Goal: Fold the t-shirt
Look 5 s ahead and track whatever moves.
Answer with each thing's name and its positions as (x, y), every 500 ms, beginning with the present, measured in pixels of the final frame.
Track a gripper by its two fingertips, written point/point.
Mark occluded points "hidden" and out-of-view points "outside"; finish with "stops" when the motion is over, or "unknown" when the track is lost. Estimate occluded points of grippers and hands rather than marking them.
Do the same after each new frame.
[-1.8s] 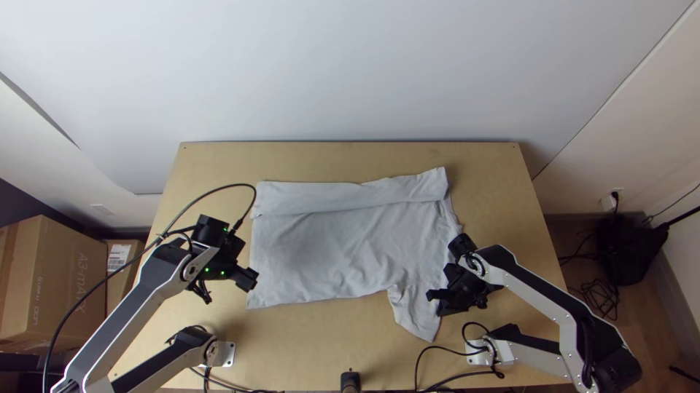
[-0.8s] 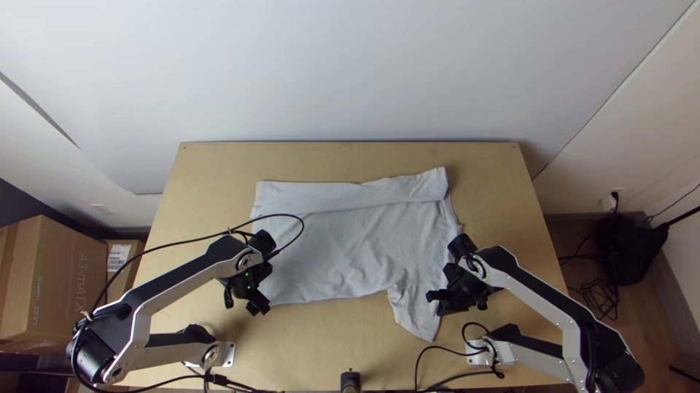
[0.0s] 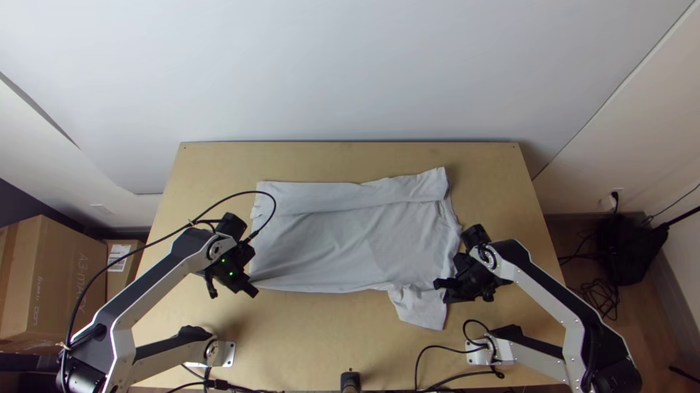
light grey t-shirt: (358, 238) (356, 231) (355, 224) (355, 214) (357, 210) (360, 209) (361, 209) (361, 209) (361, 209) (360, 209) (300, 216)
robot's left gripper: (232, 281)/(255, 298) (232, 272)/(255, 289) (234, 226)/(260, 239) (237, 201)/(263, 213) (243, 192)/(268, 201) (248, 191)/(274, 197) (247, 203)/(268, 198) (250, 212)/(268, 205) (274, 213)/(293, 209) (262, 221)/(282, 217) (196, 235)/(215, 226)
robot's right gripper: (430, 300)/(457, 302) (441, 268)/(469, 271) (439, 235)/(466, 238) (432, 196)/(459, 200) (424, 175)/(449, 180) (425, 173)/(448, 179) (444, 148)/(467, 160) (446, 122)/(454, 147) (451, 116)/(457, 142) (450, 120)/(457, 145) (444, 140)/(453, 163)

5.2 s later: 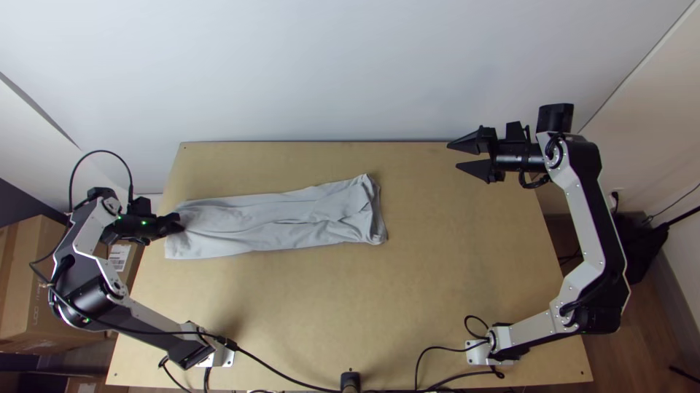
light grey t-shirt: (280, 219) (295, 217) (310, 215) (319, 214) (328, 214) (336, 213) stops
robot's left gripper: (175, 232)/(196, 222) (187, 198)/(219, 208) (240, 172)/(269, 192) (297, 163)/(320, 188) (338, 184)/(355, 208) (382, 168)/(402, 191) (324, 93)/(362, 114) (205, 73)/(255, 81) (169, 73)/(221, 76) stops
robot's right gripper: (446, 143)/(456, 164) (450, 152)/(463, 171) (460, 164)/(473, 183) (464, 171)/(477, 190) (462, 191)/(475, 209) (452, 204)/(466, 222) (397, 199)/(419, 206) (350, 195)/(377, 184) (350, 184)/(374, 169) (384, 164)/(411, 158) (382, 180)/(403, 191)

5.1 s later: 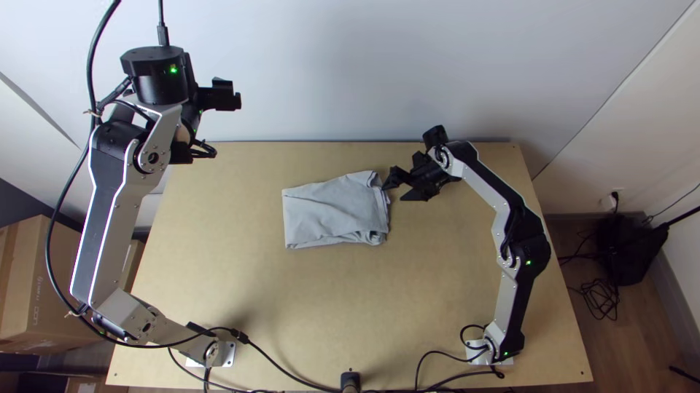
light grey t-shirt: (337, 212) (345, 206) (353, 200) (416, 175) (482, 177) stops
robot's left gripper: (170, 75)/(221, 78) (169, 77)/(221, 79) (160, 77)/(212, 79) (153, 77)/(205, 78) (152, 76)/(205, 77) (130, 80)/(184, 78) (117, 101)/(168, 95) (104, 179)/(154, 173) (121, 233)/(165, 226) (169, 234)/(206, 229) (179, 239)/(215, 235)
robot's right gripper: (380, 188)/(401, 198) (362, 207)/(383, 213) (350, 207)/(371, 211) (431, 168)/(447, 182) (500, 171)/(511, 191) (588, 143)/(615, 161) (625, 68)/(676, 82) (651, 134)/outside (590, 240)/(647, 242) (498, 225)/(536, 226) (475, 236)/(508, 237)

